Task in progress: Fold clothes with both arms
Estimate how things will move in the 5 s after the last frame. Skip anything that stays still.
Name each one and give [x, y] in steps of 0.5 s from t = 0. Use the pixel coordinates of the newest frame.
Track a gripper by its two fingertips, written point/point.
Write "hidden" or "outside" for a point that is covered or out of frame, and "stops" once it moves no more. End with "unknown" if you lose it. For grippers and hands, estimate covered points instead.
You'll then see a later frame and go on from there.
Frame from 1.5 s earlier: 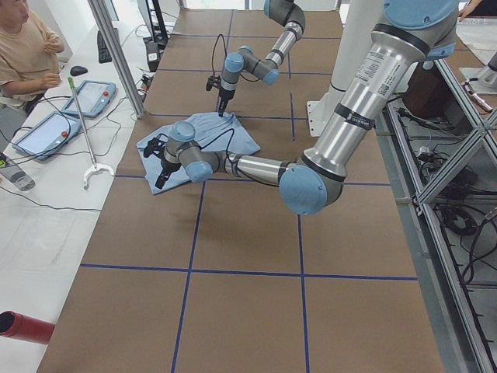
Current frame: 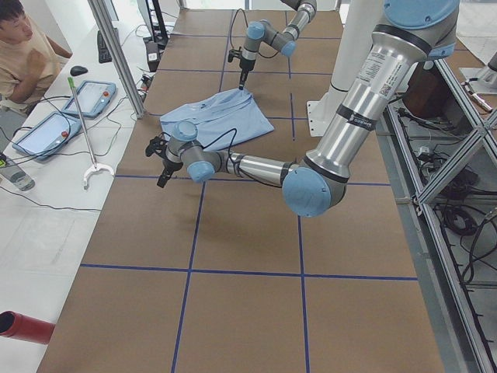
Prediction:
light blue shirt: [217, 121] [226, 118] [234, 116] [242, 113] stops
robot's right gripper: [242, 89]/[242, 89] [272, 87]/[272, 87] [285, 93]/[285, 93] [287, 96]/[286, 90] [291, 98]/[287, 92] [292, 100]/[288, 95] [293, 100]/[292, 98] [291, 99]/[291, 99] [289, 96]/[289, 96] [300, 93]/[300, 93] [304, 95]/[303, 93]

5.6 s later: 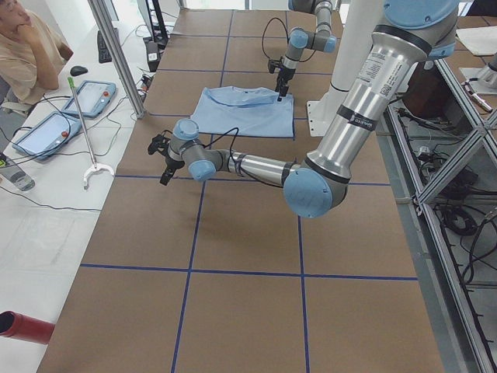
robot's left gripper: [165, 183]/[175, 168] [165, 183]/[176, 168] [166, 183]/[176, 168] [166, 183]/[176, 168] [166, 183]/[176, 168] [166, 183]/[176, 168] [174, 179]/[183, 162] [222, 157]/[226, 139] [262, 144]/[261, 126] [282, 139]/[279, 122] [287, 138]/[284, 124]
robot's right gripper: [280, 101]/[278, 92] [270, 100]/[268, 94] [269, 100]/[268, 96] [268, 97]/[268, 97] [272, 90]/[272, 90] [274, 91]/[274, 89] [267, 89]/[267, 83] [265, 86]/[266, 81] stops

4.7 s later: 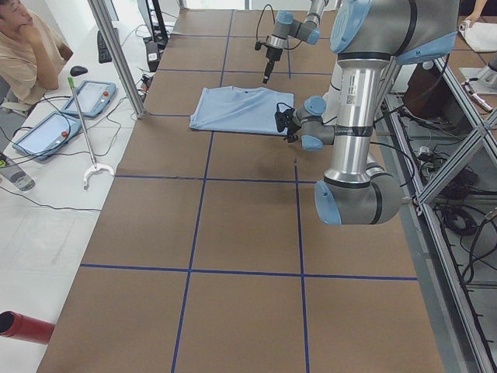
robot's left gripper: [284, 139]/[282, 124] [288, 138]/[285, 124] [289, 136]/[286, 124] [289, 136]/[286, 125] [290, 135]/[288, 125] [289, 127]/[289, 127] stops
robot's right gripper: [265, 84]/[267, 80] [265, 84]/[267, 80] [264, 84]/[266, 80] [264, 84]/[266, 80] [264, 84]/[266, 80] [264, 84]/[267, 80] [269, 87]/[275, 84] [279, 93]/[286, 88] [282, 97]/[288, 92] stops

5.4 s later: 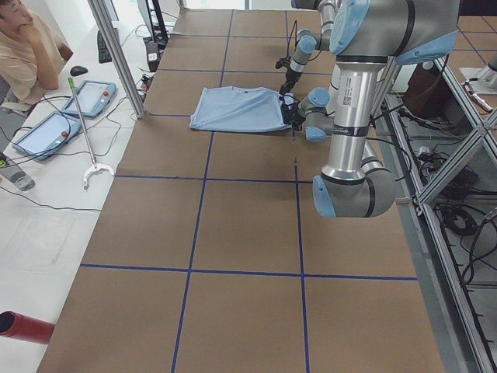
light blue shirt: [243, 110] [244, 110] [246, 110] [250, 109] [260, 108] [257, 111] [253, 114] [250, 115] stops
robot's left gripper: [290, 124]/[289, 123] [290, 124]/[289, 123] [291, 118]/[291, 118] [301, 105]/[301, 104] [306, 93]/[306, 92] [284, 101]/[284, 101] [262, 108]/[262, 108] [243, 115]/[243, 114] [233, 121]/[233, 120] [230, 128]/[230, 128] [229, 129]/[230, 124]
robot's right gripper: [280, 100]/[285, 96] [282, 98]/[282, 98] [280, 96]/[281, 96] [282, 82]/[282, 81] [288, 68]/[288, 67] [274, 76]/[275, 76] [256, 81]/[256, 81] [245, 89]/[246, 89] [239, 93]/[239, 93] [237, 96]/[237, 96] [234, 98]/[236, 95]

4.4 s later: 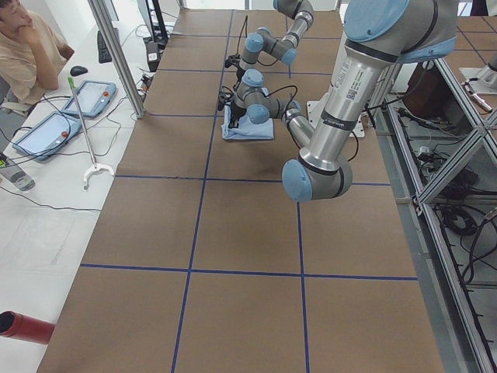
robot's left gripper: [230, 127]/[230, 127] [230, 128]/[230, 126] [227, 131]/[230, 116] [226, 130]/[229, 115] [226, 130]/[229, 114] [226, 130]/[229, 114] [227, 127]/[230, 112] [227, 127]/[230, 111] [227, 133]/[229, 117] [227, 135]/[229, 121] [228, 138]/[230, 124]
robot's right gripper: [237, 96]/[237, 96] [235, 97]/[236, 96] [234, 99]/[238, 91] [246, 107]/[248, 97] [248, 110]/[248, 99] [244, 110]/[244, 98] [232, 103]/[233, 92] [210, 95]/[212, 82] [199, 84]/[201, 72] stops

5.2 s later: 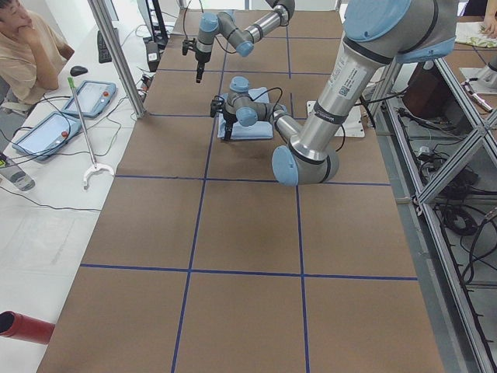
robot's left gripper: [225, 140]/[227, 127] [214, 144]/[215, 132] [206, 138]/[207, 124] [199, 133]/[204, 119] [188, 146]/[199, 131] [184, 196]/[200, 177] [224, 246]/[234, 221] [246, 250]/[252, 223] [249, 261]/[253, 233] [244, 261]/[249, 233] [247, 265]/[251, 237]
robot's right gripper: [199, 83]/[200, 72] [199, 83]/[201, 72] [201, 81]/[202, 71] [200, 61]/[200, 52] [205, 28]/[203, 20] [225, 10]/[223, 4] [249, 9]/[248, 3] stops

